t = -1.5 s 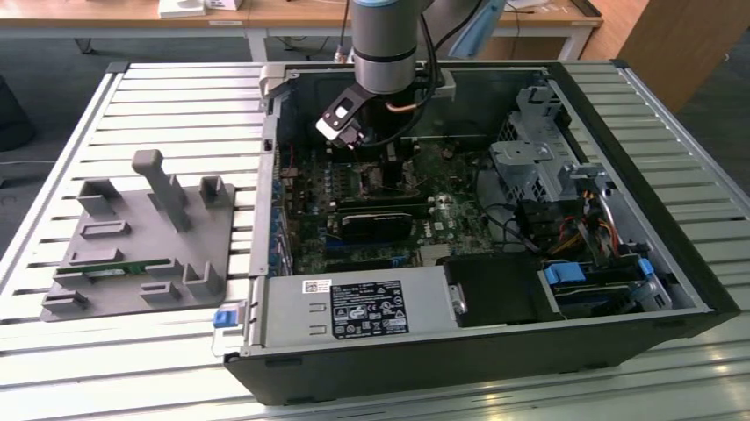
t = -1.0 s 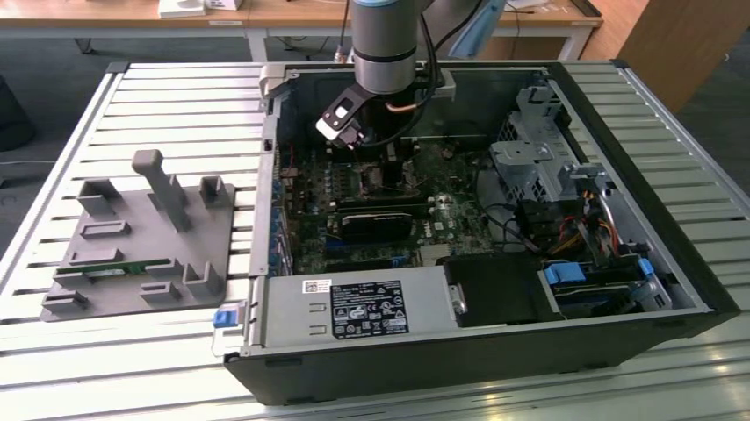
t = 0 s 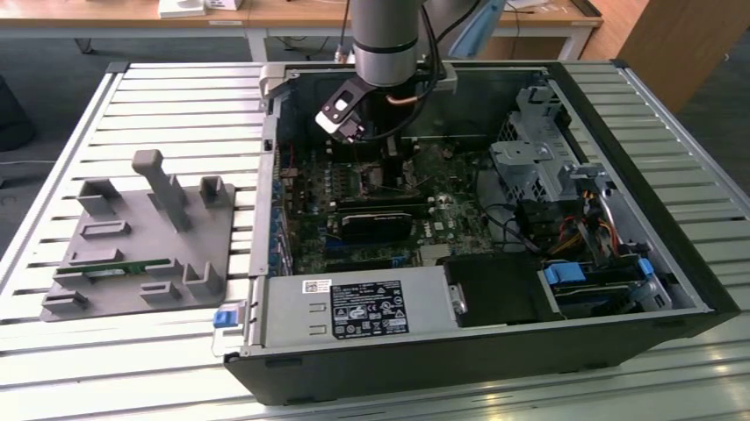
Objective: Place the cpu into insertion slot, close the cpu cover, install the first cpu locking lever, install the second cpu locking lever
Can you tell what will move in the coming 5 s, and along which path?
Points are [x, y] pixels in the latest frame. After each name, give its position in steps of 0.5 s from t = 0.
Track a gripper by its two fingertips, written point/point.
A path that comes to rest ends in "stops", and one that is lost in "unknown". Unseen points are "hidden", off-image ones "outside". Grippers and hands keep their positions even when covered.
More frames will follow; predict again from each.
gripper: [389, 193]/[385, 170] [388, 189]/[385, 174] [388, 184]/[386, 178] [387, 180]/[387, 180] [387, 180]/[387, 179] [387, 179]/[387, 179] [387, 178]/[387, 178] [388, 177]/[387, 177] [388, 174]/[388, 174] stops

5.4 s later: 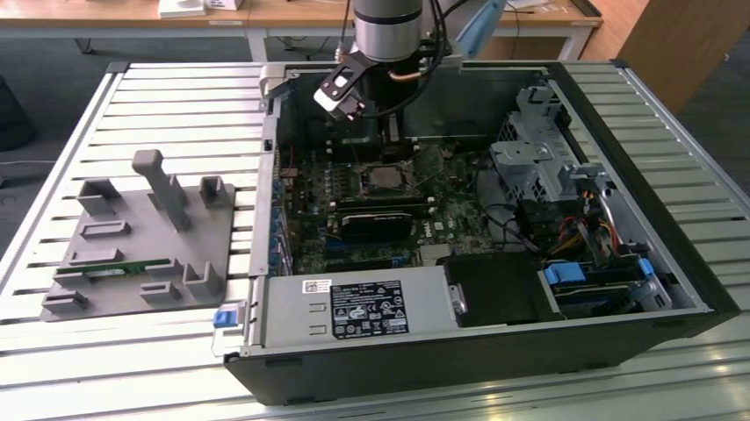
gripper: [388, 168]/[388, 168] [389, 170]/[389, 170] [390, 173]/[390, 173] [395, 173]/[395, 172] [395, 170]/[395, 170] [397, 160]/[397, 159] [401, 156]/[401, 156] [410, 156]/[410, 155] [414, 155]/[414, 155] [416, 155]/[416, 155] [420, 155]/[420, 155]

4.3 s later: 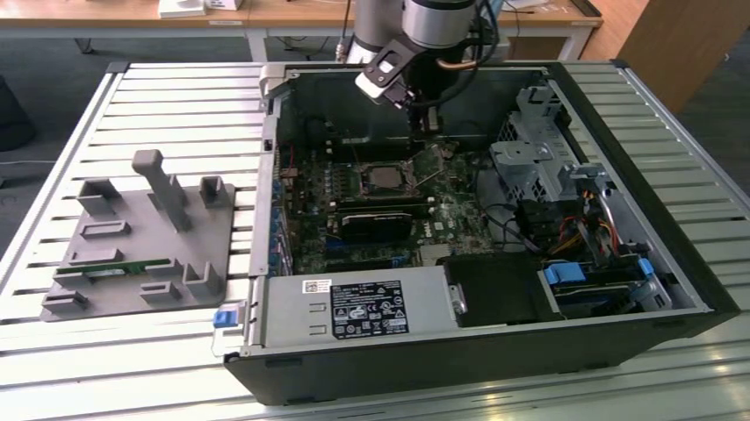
gripper: [414, 155]/[414, 155] [418, 155]/[418, 155] [422, 155]/[422, 155] [426, 155]/[426, 154] [429, 155]/[429, 154] [431, 154]/[431, 154] [433, 154]/[433, 154] [436, 155]/[436, 155] [439, 155]/[439, 155] stops

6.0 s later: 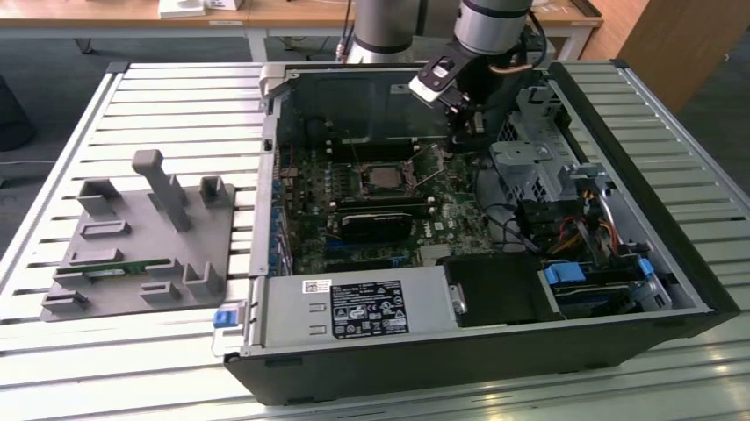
metal CPU socket cover: [427, 165] [427, 165] [427, 165] [427, 165] [422, 163] [417, 162] [415, 161] stops
gripper: [451, 156]/[451, 156] [451, 158]/[451, 158] [450, 161]/[450, 161] [447, 161]/[447, 161] [439, 162]/[439, 161] [432, 162]/[432, 162] [430, 163]/[430, 162] stops

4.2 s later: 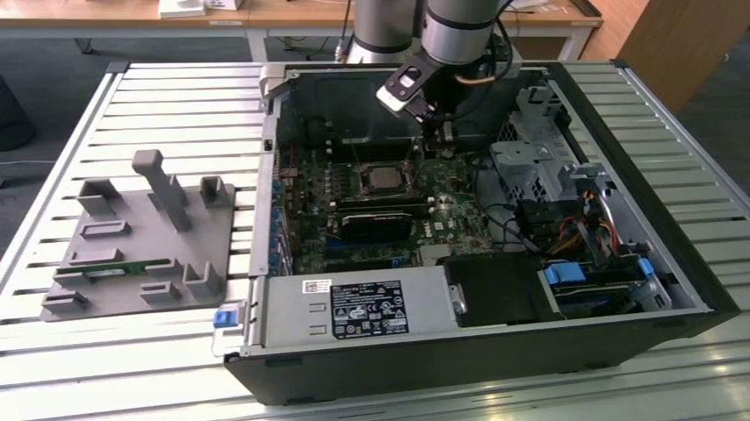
metal CPU socket cover: [411, 160] [410, 160] [410, 160] [410, 160] [410, 160] [409, 160] [408, 160] [404, 163] [398, 166] [393, 170] [387, 174]

